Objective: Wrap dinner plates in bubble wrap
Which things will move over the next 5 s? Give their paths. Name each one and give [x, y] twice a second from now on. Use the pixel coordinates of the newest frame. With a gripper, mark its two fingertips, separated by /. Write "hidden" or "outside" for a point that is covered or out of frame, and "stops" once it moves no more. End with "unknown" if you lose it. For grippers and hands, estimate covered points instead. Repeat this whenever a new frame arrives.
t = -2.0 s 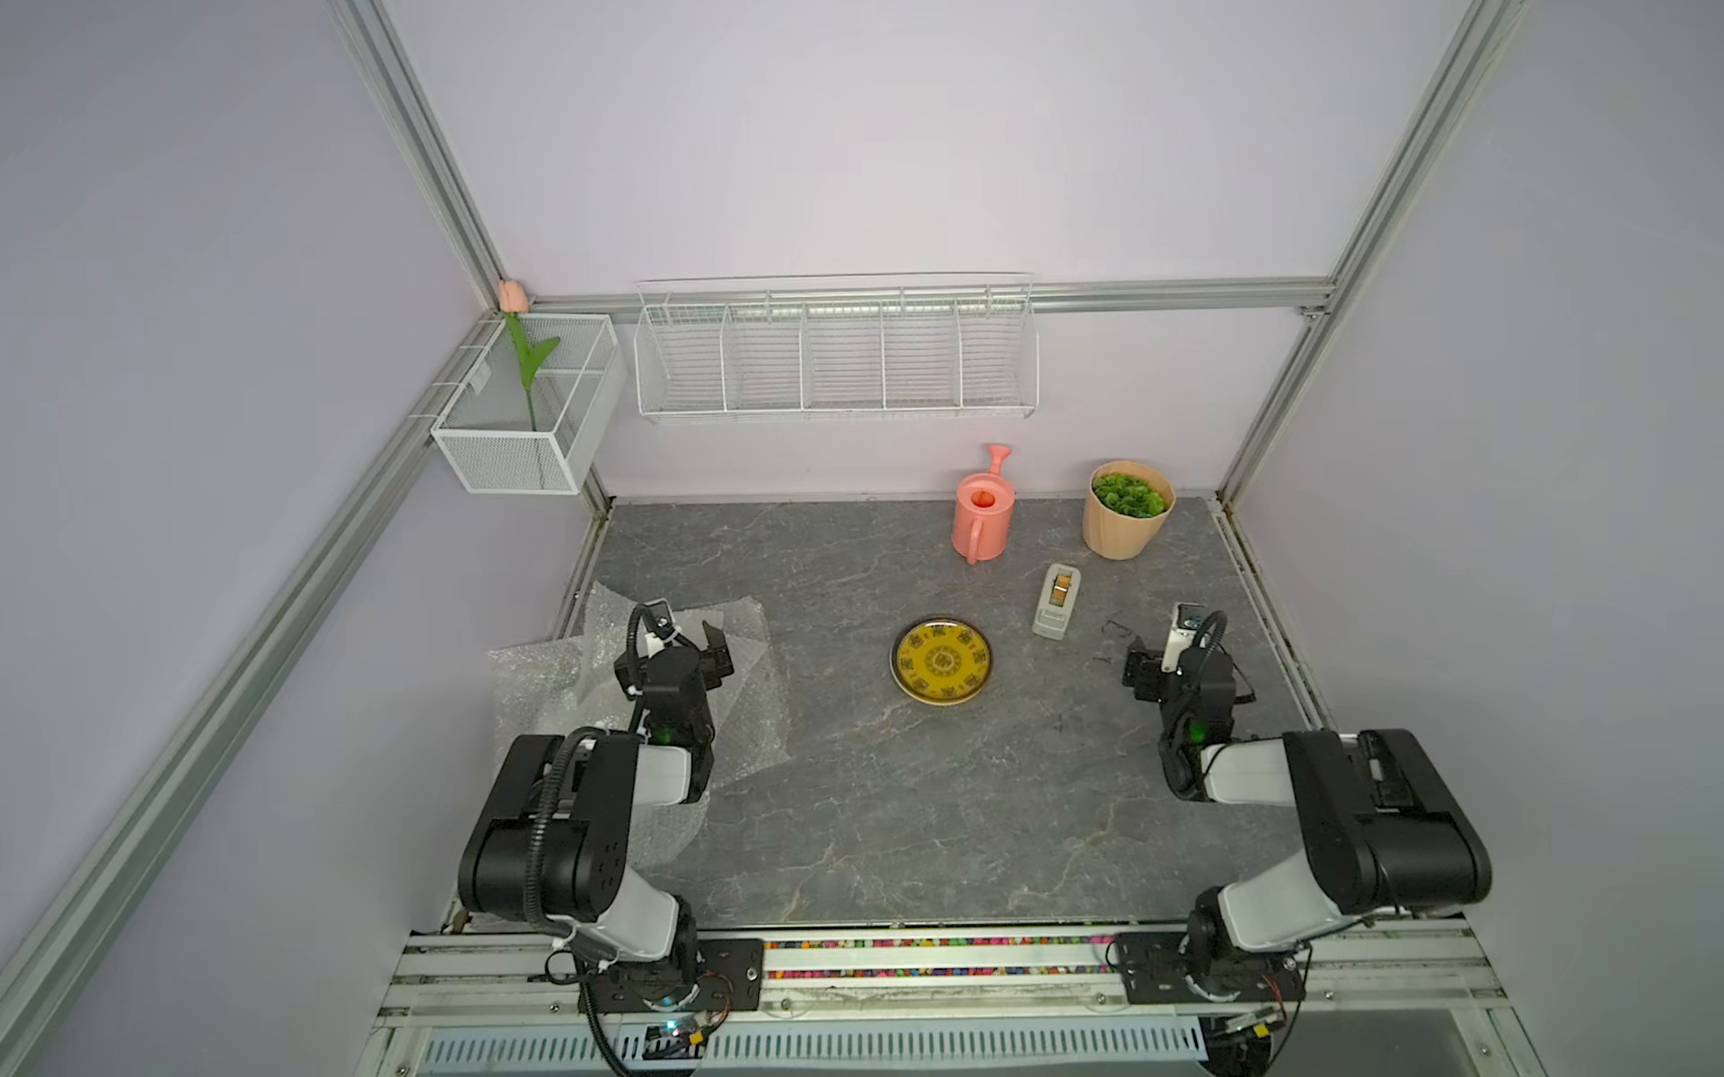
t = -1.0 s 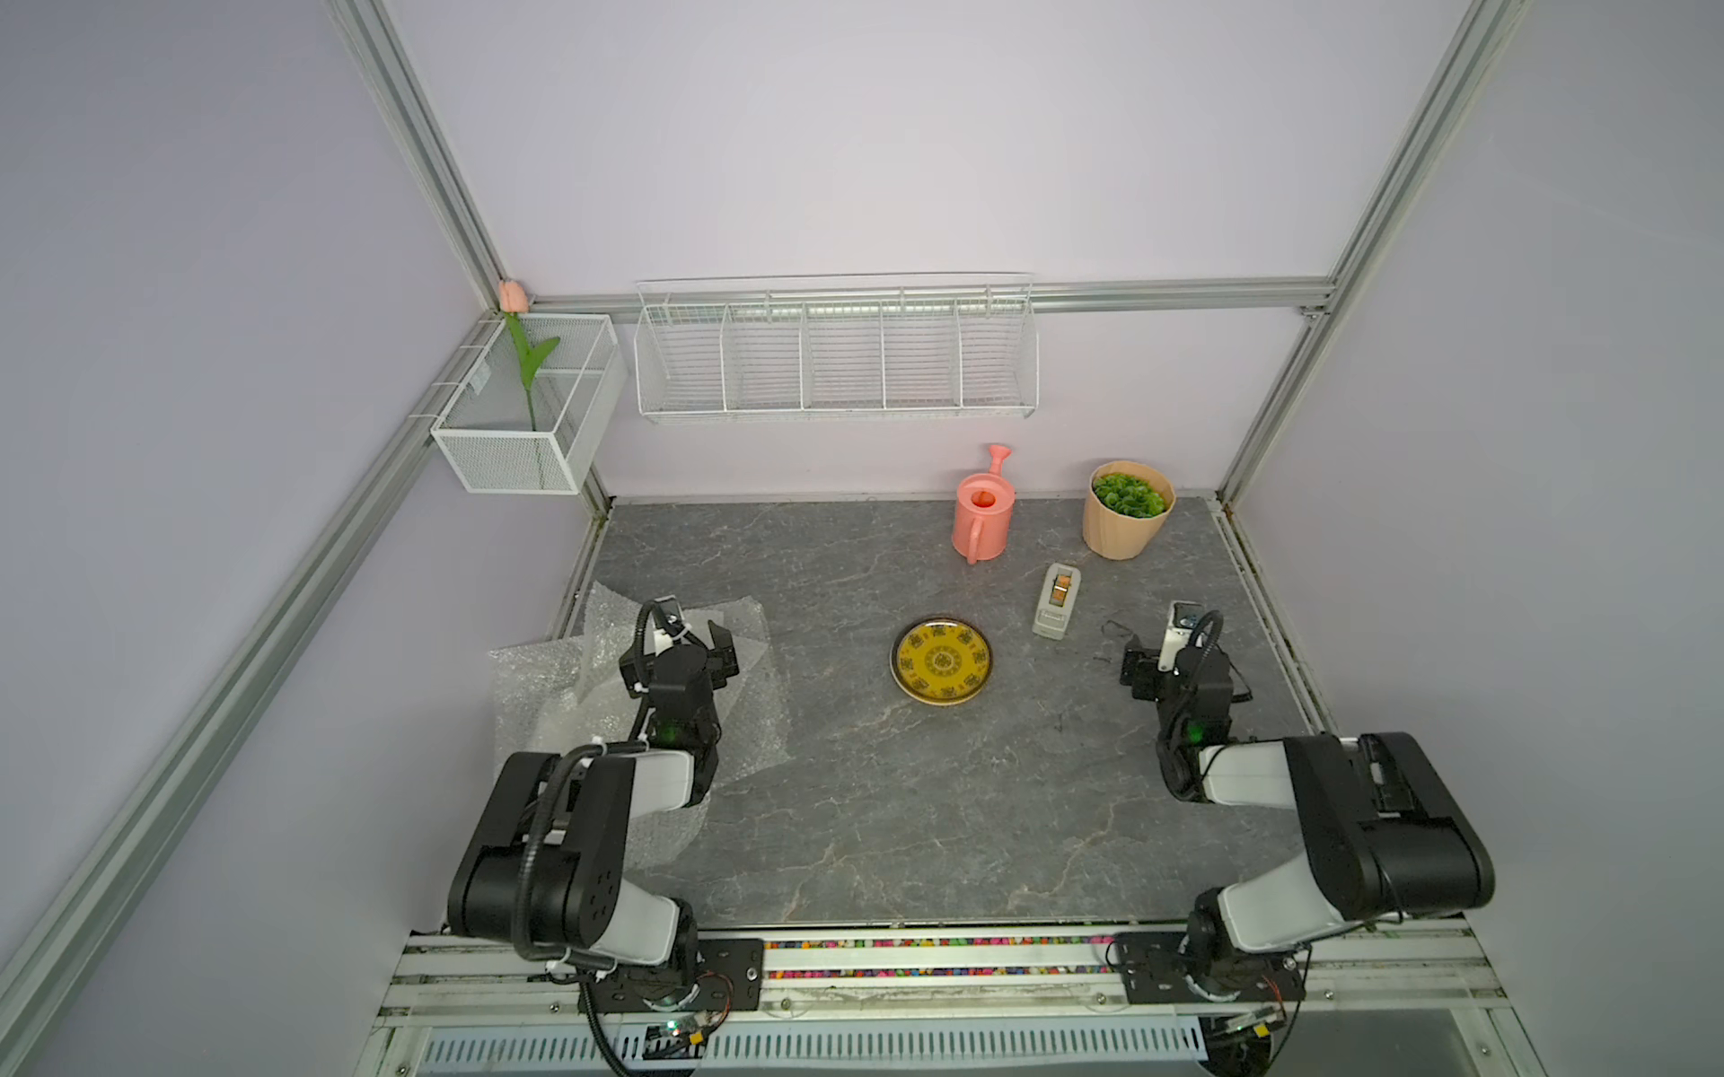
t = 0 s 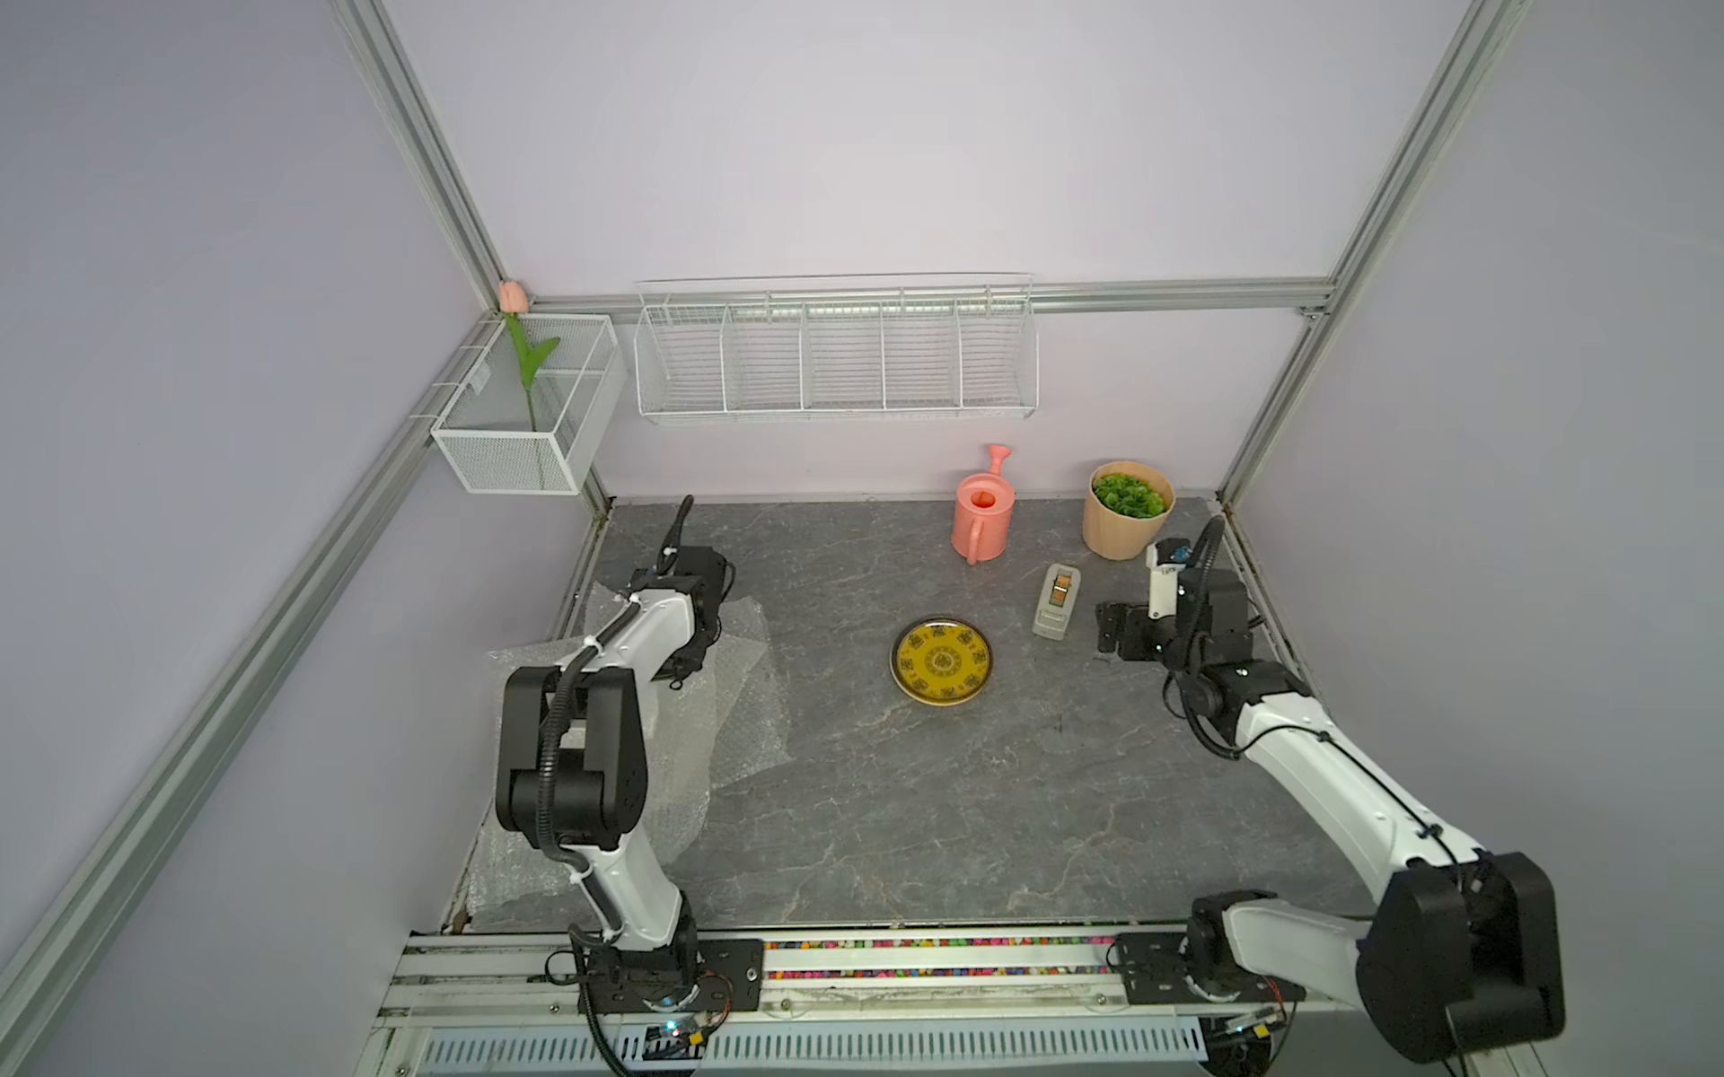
clear bubble wrap sheet: [660, 705] [772, 652] [872, 624] [923, 701] [943, 740] [951, 743] [988, 816] [1005, 840] [1005, 831] [991, 820] [1008, 822]
robot's left gripper: [623, 672]/[649, 668] [719, 585]/[721, 585] [887, 602]/[889, 602] [1026, 757]/[1028, 757] [1031, 764]/[1033, 764] [1018, 755]/[1038, 756] [838, 712]/[888, 705] [904, 780]/[950, 776] [965, 734]/[967, 734] [881, 690]/[892, 690] [867, 768]/[916, 765]
robot's right gripper: [1098, 608]/[1162, 609] [1068, 603]/[1135, 600] [1076, 619]/[1143, 620] [1071, 694]/[1130, 720] [1023, 719]/[1058, 779] [1033, 726]/[1039, 735] [1098, 800]/[1101, 800] [1115, 814]/[1118, 815] [1077, 789]/[1080, 789] [1064, 780]/[1066, 780] [1125, 789]/[1128, 789]

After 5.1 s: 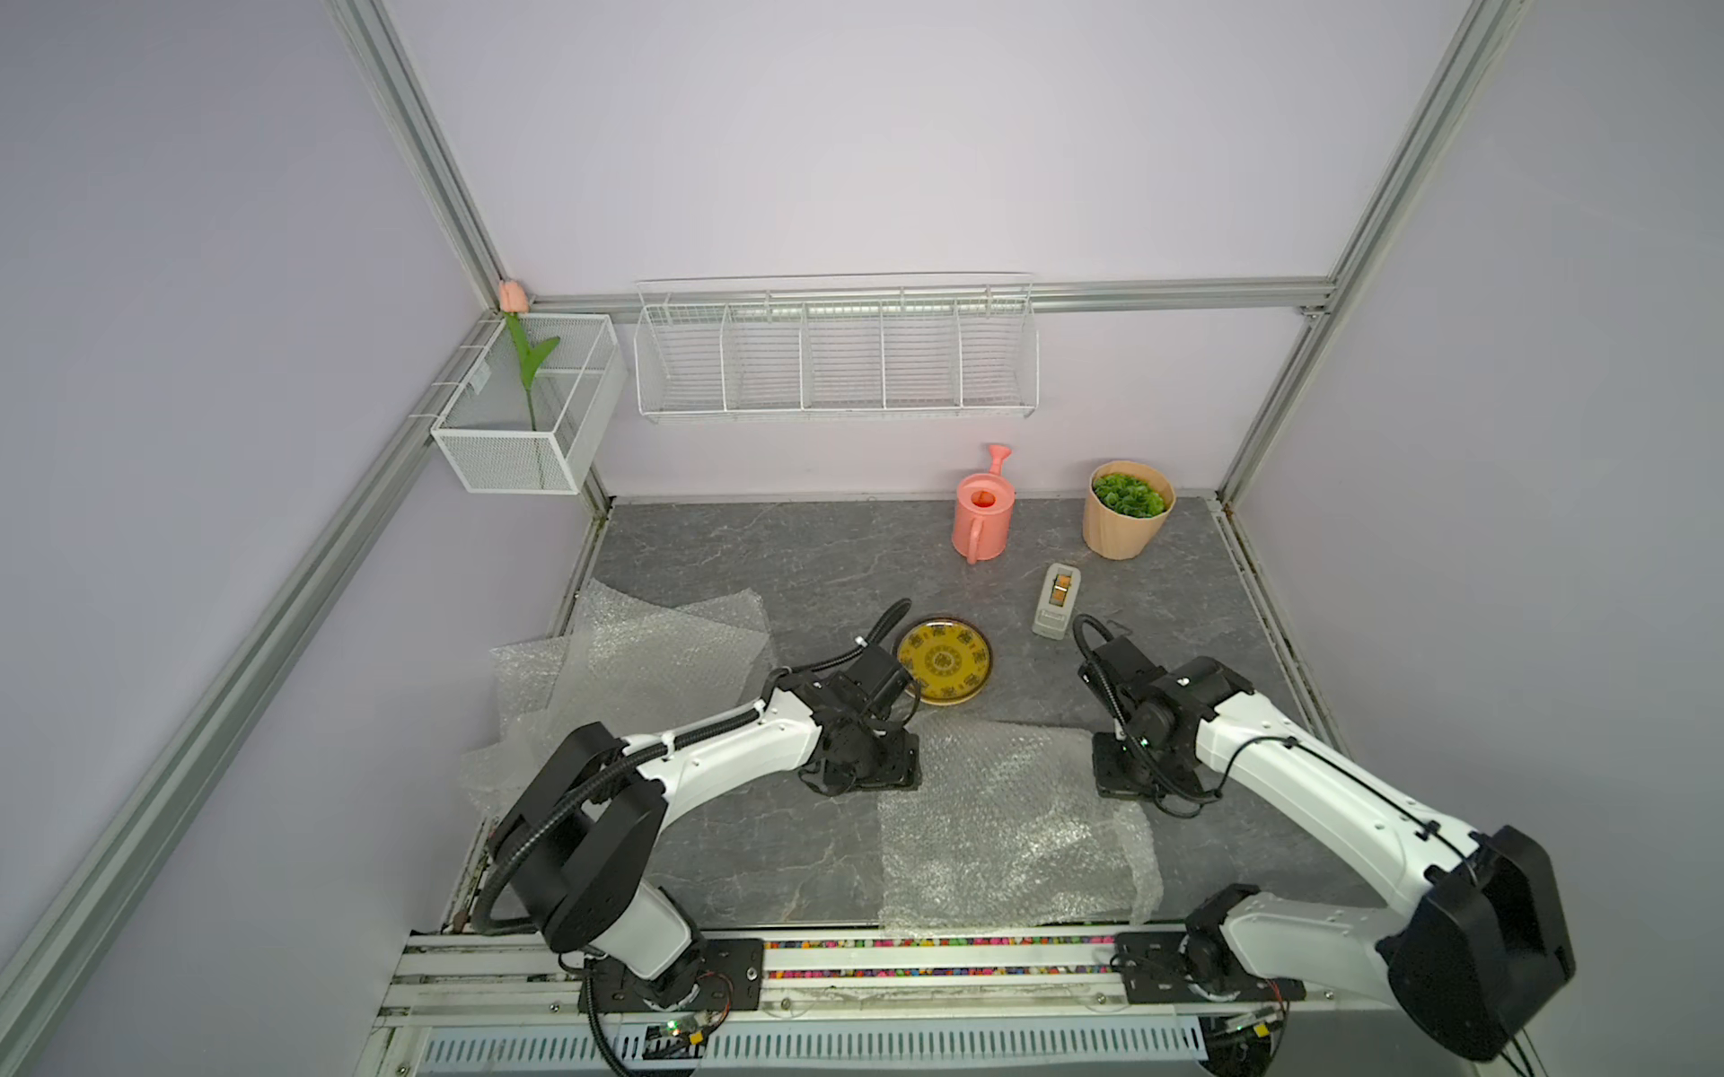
clear bubble wrap sheet: [1016, 824] [997, 821] [997, 819] [980, 810] [982, 802] [990, 802] [1000, 802] [1002, 802] [967, 808] [954, 810] [954, 810]
robot's left gripper: [872, 783]/[920, 779] [840, 760]/[871, 761] [868, 724]/[892, 725] [891, 774]/[899, 774] [881, 730]/[891, 729] [858, 709]/[864, 709] [827, 709]/[831, 709] [902, 738]/[909, 738] [852, 753]/[859, 752] [917, 637]/[920, 637] [931, 664]/[932, 664]
robot's right gripper: [1124, 790]/[1128, 790] [1091, 784]/[1147, 791] [1051, 731]/[1096, 744] [1022, 730]/[1065, 753] [1040, 696]/[1086, 714] [1068, 710]/[1114, 726] [1077, 720]/[1123, 739] [1085, 791]/[1133, 817] [1075, 744]/[1119, 770] [994, 652]/[1020, 669] [980, 667]/[994, 677]

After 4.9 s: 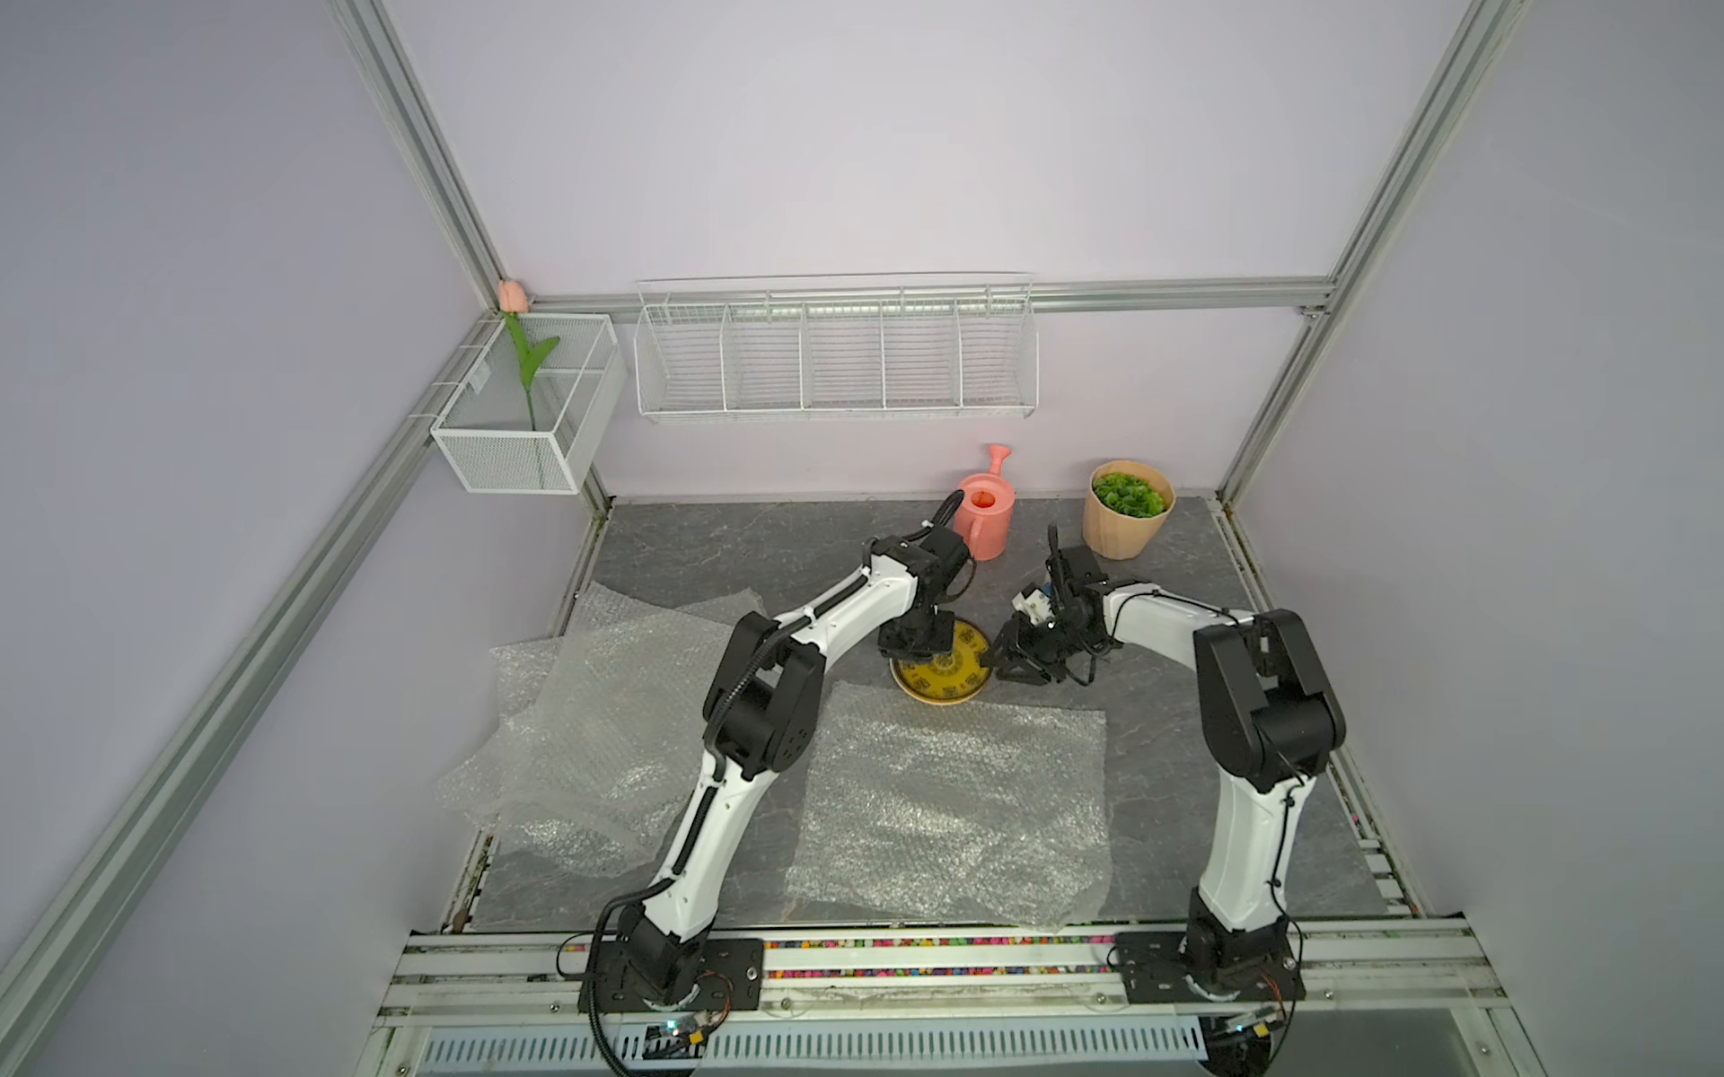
yellow patterned plate: [943, 660] [954, 660] [954, 660] [1011, 646] [1069, 633] [1028, 686] [987, 739] [948, 794] [951, 802] [951, 802] [946, 786]
orange plate: hidden [943, 665] [943, 665] [947, 665] [951, 665] [941, 645] [932, 625] [924, 609] stops
robot's left gripper: [927, 662]/[928, 662] [941, 670]/[942, 671] [940, 671]/[942, 671] [943, 666]/[956, 667] [915, 699]/[981, 703] [915, 683]/[979, 684] [899, 639]/[961, 637] [867, 672]/[933, 672] [850, 740]/[904, 738] [837, 734]/[879, 729] [822, 697]/[862, 691]
robot's right gripper: [981, 664]/[998, 676] [988, 667]/[996, 672] [996, 665]/[998, 667] [1027, 634]/[1029, 635] [1113, 646]/[1115, 648] [1121, 651]/[1123, 653] [1090, 680]/[1092, 682] [999, 792]/[1001, 793] [1014, 770]/[1055, 784] [1026, 709]/[1064, 725] [1015, 667]/[1051, 678]

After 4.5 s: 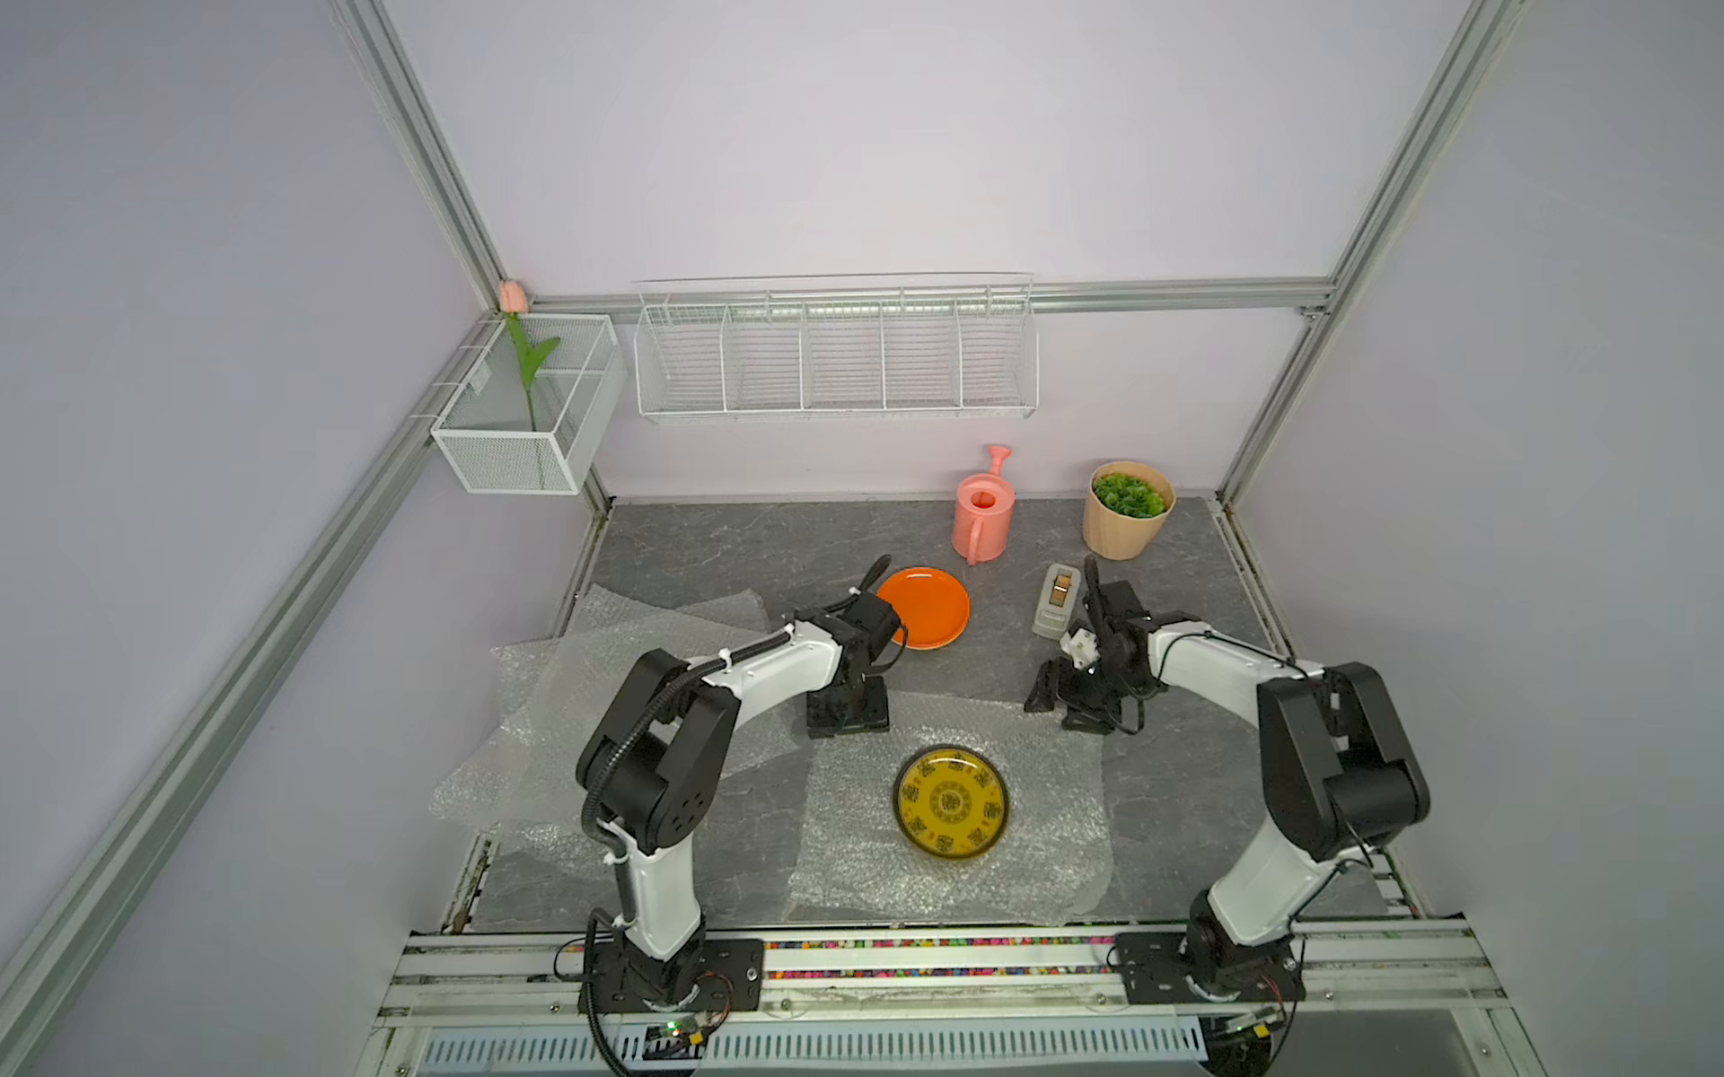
clear bubble wrap sheet: [954, 810] [946, 794] [939, 777] [935, 767] [930, 767] [908, 767] [903, 761] [909, 753] [914, 746] stops
yellow patterned plate: [951, 802] [946, 786] [940, 769] [937, 759] [933, 760] stops
robot's left gripper: [837, 734]/[879, 729] [822, 697]/[862, 691] [840, 743]/[884, 735] [851, 795]/[895, 783] [831, 816]/[875, 803] [805, 785]/[854, 773] [859, 783]/[892, 777] [922, 788]/[950, 787] [927, 795]/[948, 796] [906, 787]/[920, 788] [901, 789]/[914, 789]
robot's right gripper: [1026, 709]/[1064, 725] [1015, 667]/[1051, 678] [980, 777]/[999, 743] [1054, 890]/[1045, 839] [1057, 869]/[1056, 865] [1034, 827]/[1034, 823] [1001, 797]/[1003, 795] [1004, 784]/[1007, 784] [1012, 775]/[1014, 777] [1015, 769]/[1022, 773] [1048, 748]/[1113, 769]

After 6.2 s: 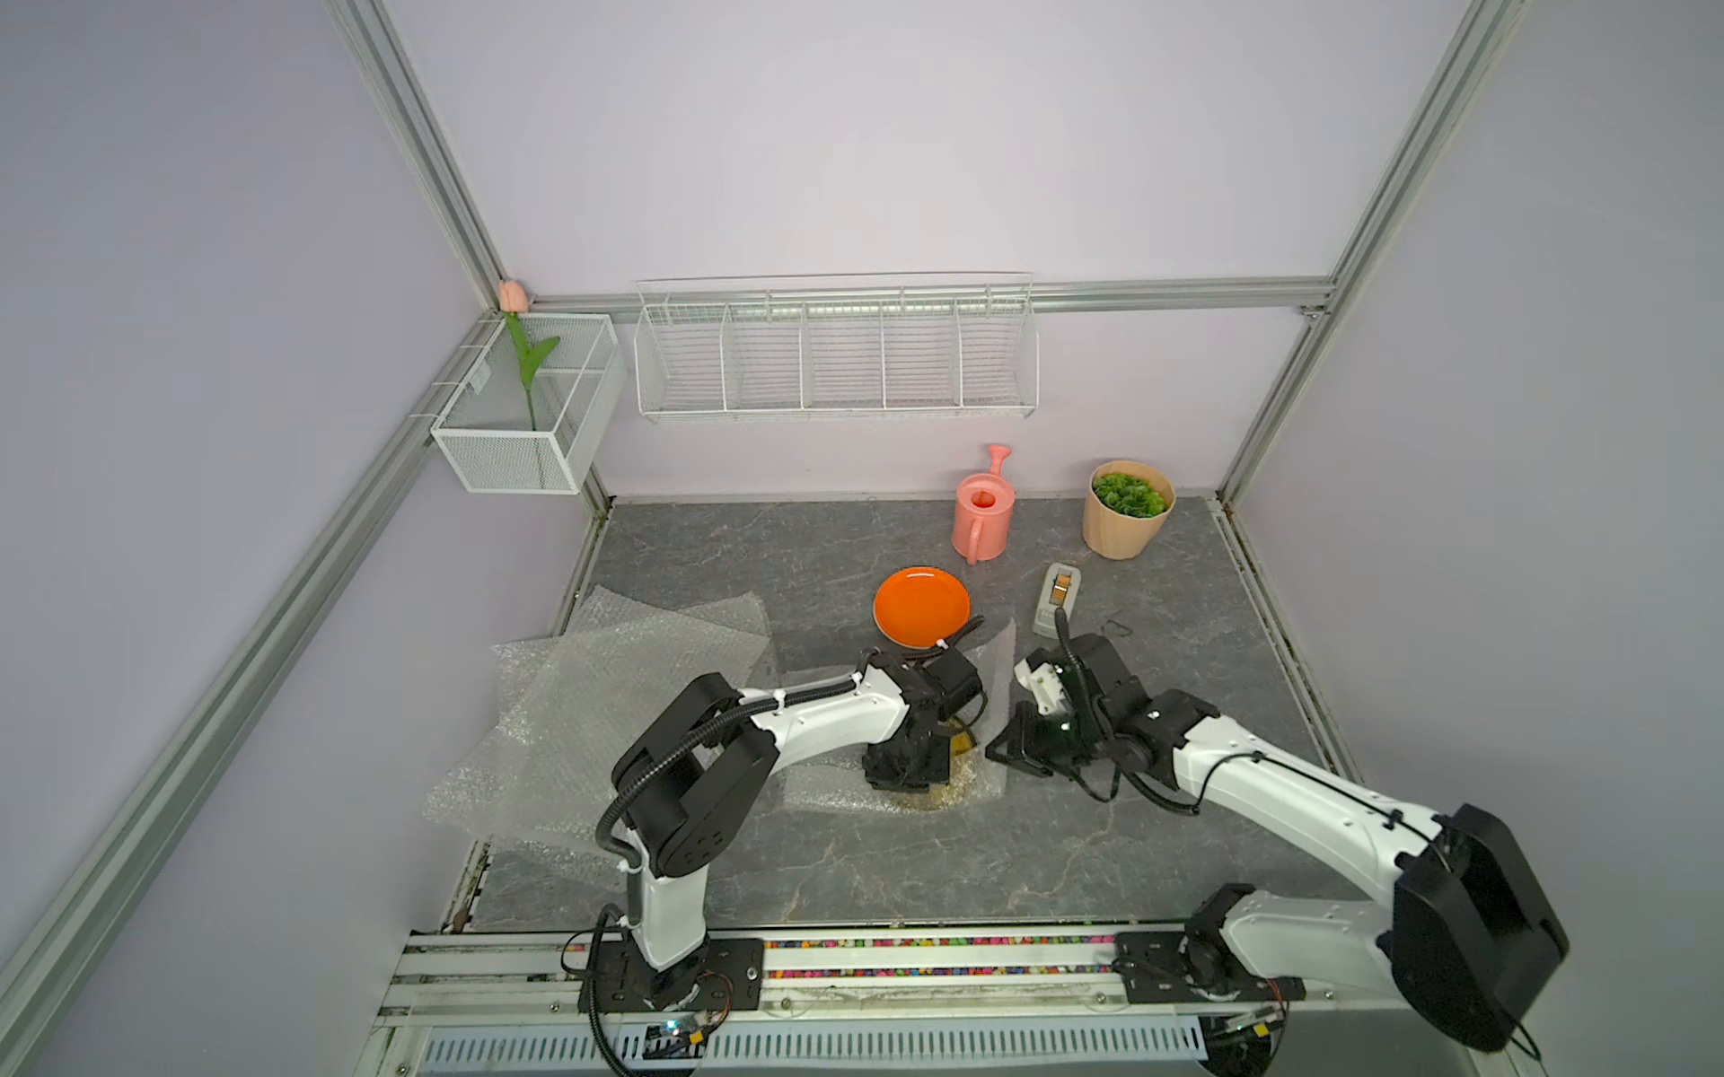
robot's left gripper: [915, 790]/[920, 790] [922, 789]/[924, 789] [912, 781]/[914, 781] [933, 738]/[935, 737] [919, 755]/[921, 755] [917, 750]/[922, 749] [885, 646]/[925, 644] [911, 667]/[913, 667] [938, 741]/[940, 741] [931, 798]/[932, 798] [940, 797]/[941, 797]
robot's right gripper: [987, 753]/[990, 754] [921, 776]/[923, 777] [914, 783]/[916, 784] [913, 786]/[915, 788] [926, 779]/[943, 788] [935, 793]/[941, 796] [936, 794]/[941, 797] [939, 796]/[942, 797] [935, 792]/[938, 794] [937, 791]/[939, 793] [946, 760]/[948, 761]

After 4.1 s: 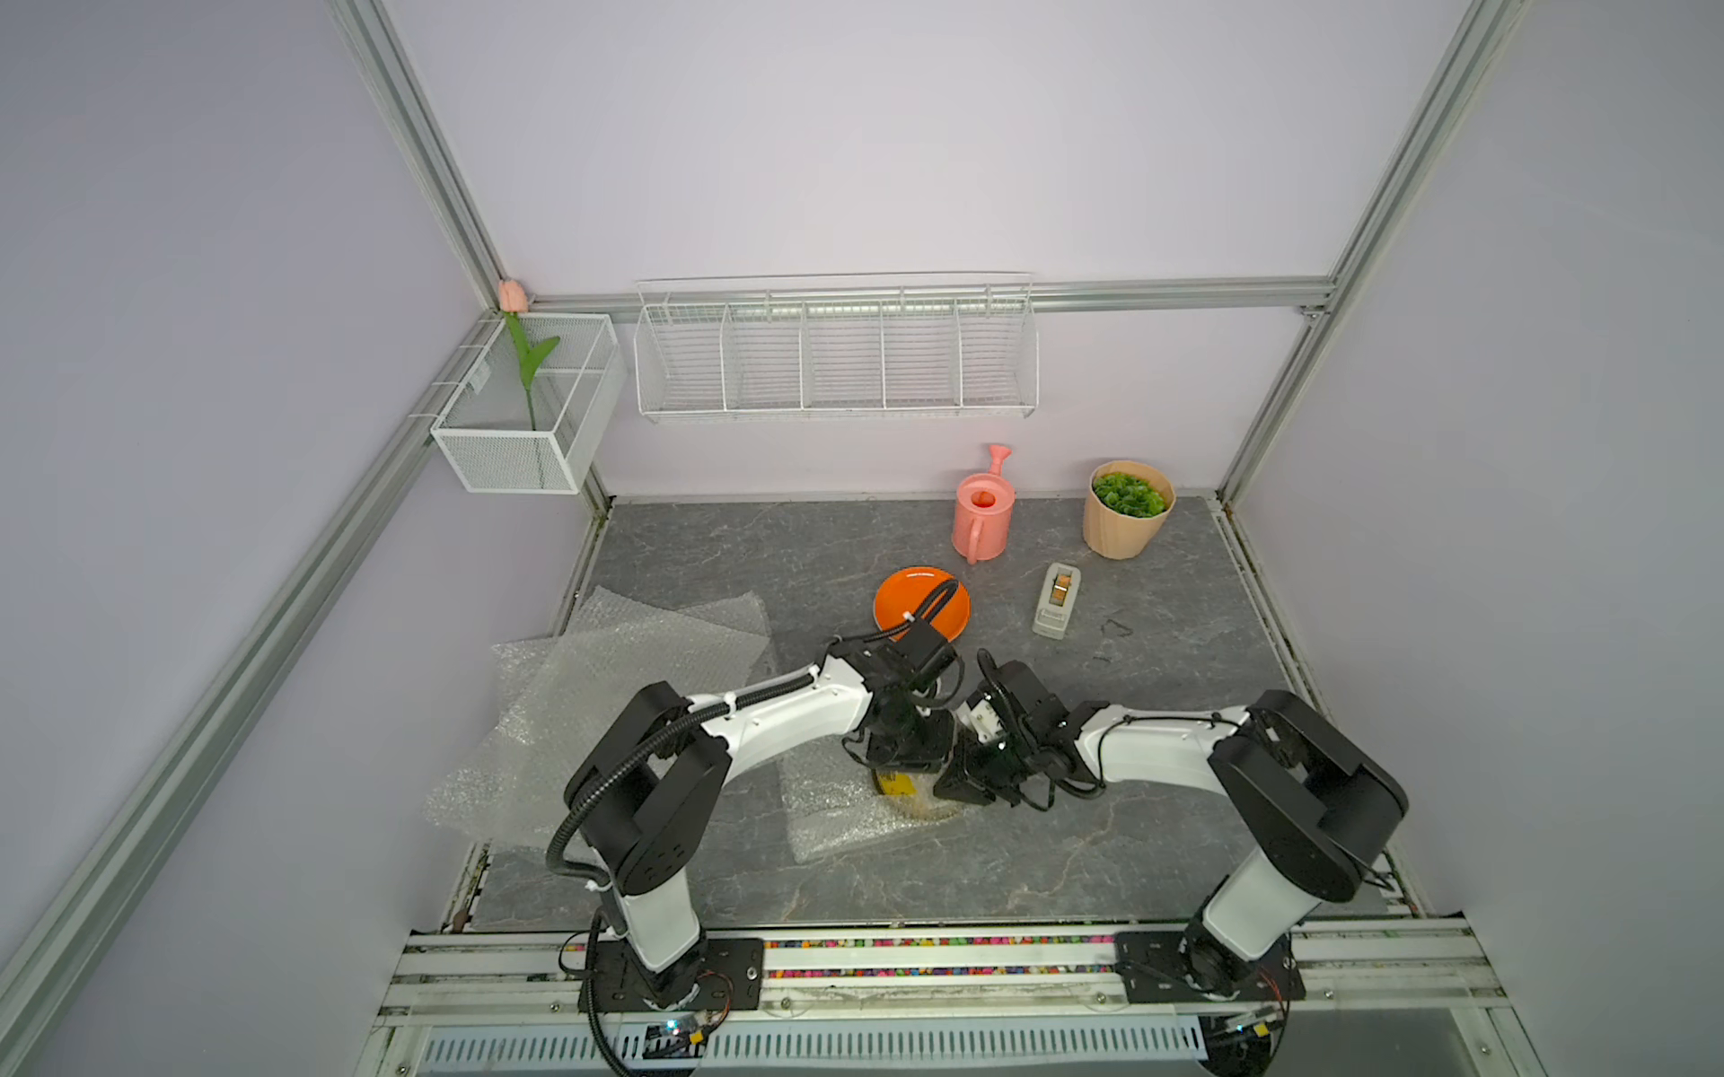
clear bubble wrap sheet: [881, 762] [889, 765] [894, 765] [902, 767] [907, 767] [900, 757] [881, 757] [903, 768] [910, 772] [915, 773] [924, 784]
robot's left gripper: [938, 768]/[939, 768] [934, 798]/[936, 798] [940, 798]/[941, 797] [862, 758]/[901, 749] [780, 724]/[821, 708] [836, 687]/[837, 687] [895, 664]/[896, 663] [932, 798]/[934, 798] [925, 816]/[926, 816] [934, 816]/[936, 815] [911, 813]/[924, 811]
robot's right gripper: [935, 792]/[937, 793] [945, 790]/[947, 791] [940, 758]/[942, 759] [959, 772]/[961, 774] [972, 774]/[975, 775] [967, 784]/[969, 785] [927, 796]/[929, 797] [922, 794]/[924, 795] [924, 792]/[926, 794] [942, 767]/[944, 769] [945, 789]/[947, 790]

